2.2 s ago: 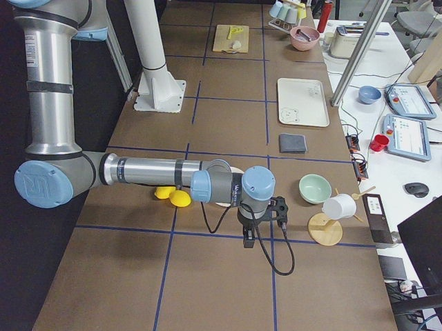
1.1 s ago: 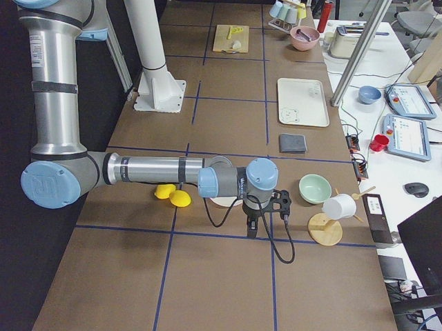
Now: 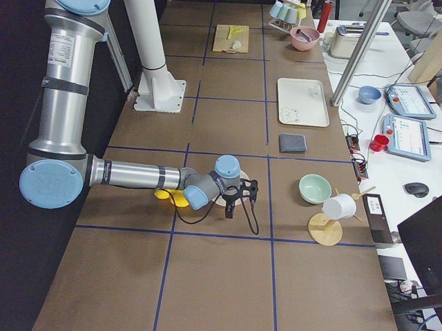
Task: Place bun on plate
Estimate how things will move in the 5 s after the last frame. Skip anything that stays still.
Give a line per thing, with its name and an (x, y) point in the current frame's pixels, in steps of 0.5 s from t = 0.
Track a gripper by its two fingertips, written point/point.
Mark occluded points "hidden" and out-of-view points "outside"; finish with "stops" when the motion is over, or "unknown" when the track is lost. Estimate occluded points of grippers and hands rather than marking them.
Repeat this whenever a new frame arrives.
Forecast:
round cream plate: (228, 186) (228, 185) (229, 183) (229, 181) (247, 147) (249, 115) (244, 97) (236, 98) stops
robot's left gripper: outside outside outside outside outside outside outside outside outside outside/(251, 4) (246, 14)/(247, 20)
robot's right gripper: (234, 196)/(231, 215) (230, 197)/(228, 214) (228, 202)/(227, 211) (227, 199)/(227, 200) (244, 163)/(244, 164) (249, 123)/(249, 124) (237, 106)/(237, 107) (231, 109)/(230, 109) (232, 105)/(231, 110) (240, 96)/(236, 109) (245, 96)/(241, 109)

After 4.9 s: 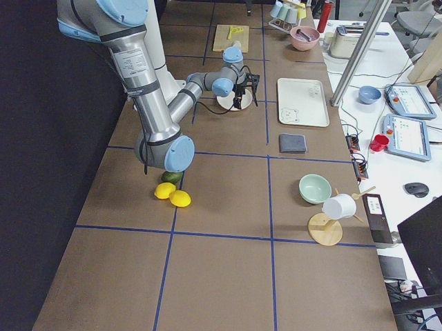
small white bun: (236, 45) (236, 45) (236, 45) (236, 45) (236, 45) (236, 45) (236, 45) (237, 44) (238, 45) (238, 54) (236, 68)
robot's left gripper: (248, 10)/(248, 16) (240, 25)/(242, 32) (237, 36)/(239, 43) (236, 39)/(238, 47) (234, 41)/(236, 48) (234, 42)/(236, 48) (234, 43)/(235, 48) (235, 44)/(236, 46) (236, 42)/(236, 44) (240, 50)/(240, 52) (233, 69)/(233, 71)
robot's right gripper: (243, 95)/(240, 108) (250, 97)/(248, 111) (257, 102)/(256, 117) (258, 107)/(257, 123) (258, 108)/(258, 124) (258, 109)/(258, 125) (258, 110)/(258, 125) (258, 110)/(258, 125) (258, 110)/(258, 125) (260, 123)/(260, 139) (261, 155)/(264, 173)

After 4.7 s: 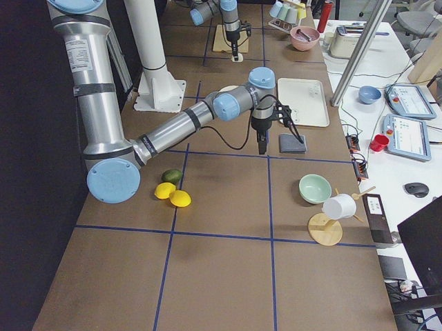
small white bun: (238, 58) (235, 75) (233, 88) (233, 93) (234, 97) stops
robot's left gripper: (236, 57)/(236, 60) (233, 76)/(233, 79) (231, 89)/(231, 92) (233, 96)/(233, 99) (233, 96)/(233, 101) (234, 91)/(233, 100) (241, 68)/(239, 78) (250, 37)/(247, 46) (255, 10)/(252, 17) outside/(250, 1) outside
robot's right gripper: (260, 136)/(262, 152) (261, 168)/(265, 187) (260, 177)/(264, 198) (260, 178)/(264, 199) (260, 178)/(264, 198) (260, 177)/(264, 198) (259, 180)/(263, 201) (254, 196)/(258, 220) (244, 206)/(248, 230) stops

